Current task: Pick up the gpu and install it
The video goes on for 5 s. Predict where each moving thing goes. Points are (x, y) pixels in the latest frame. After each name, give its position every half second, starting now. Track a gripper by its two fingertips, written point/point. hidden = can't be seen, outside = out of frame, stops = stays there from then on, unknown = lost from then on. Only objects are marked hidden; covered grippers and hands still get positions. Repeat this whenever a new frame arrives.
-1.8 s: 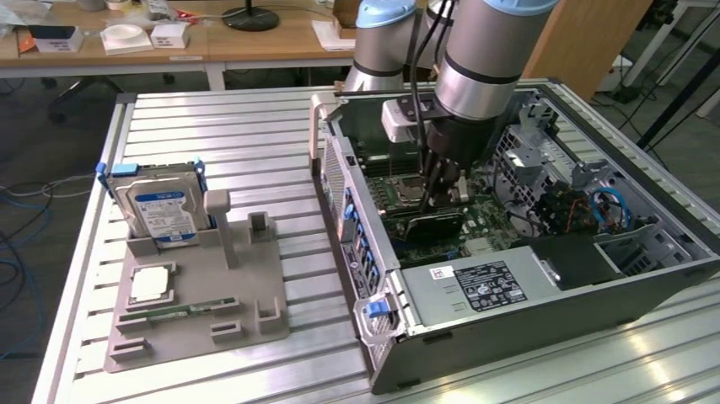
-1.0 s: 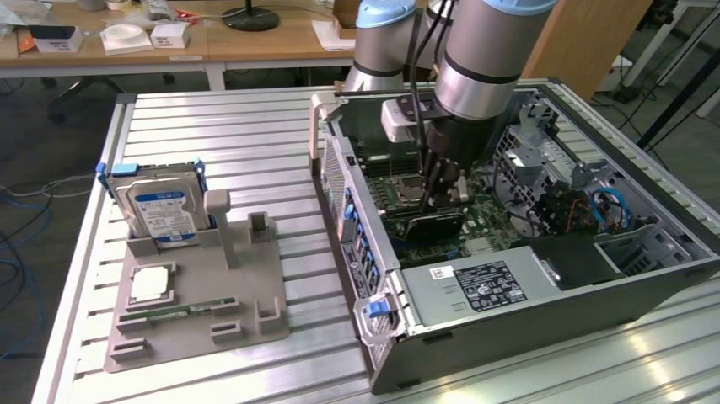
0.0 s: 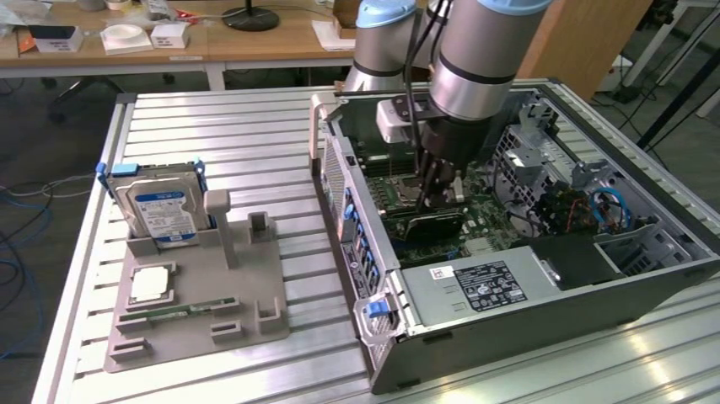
gripper: (423, 210)/(423, 210) (421, 210)/(421, 210) (418, 210)/(418, 211) (415, 211)/(415, 211) (412, 211)/(412, 211) (409, 211)/(410, 212) (407, 212)/(407, 212) (404, 212)/(404, 212) (401, 213)/(401, 213) stops

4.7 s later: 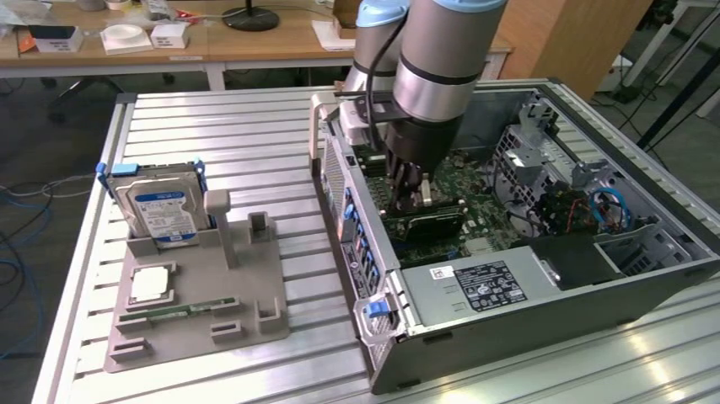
gripper: (396, 213)/(396, 213) (395, 213)/(395, 213) (392, 213)/(392, 213) (390, 212)/(390, 212) (387, 212)/(387, 212) (385, 211)/(385, 212) (383, 211)/(383, 212) (381, 211)/(381, 212) stops

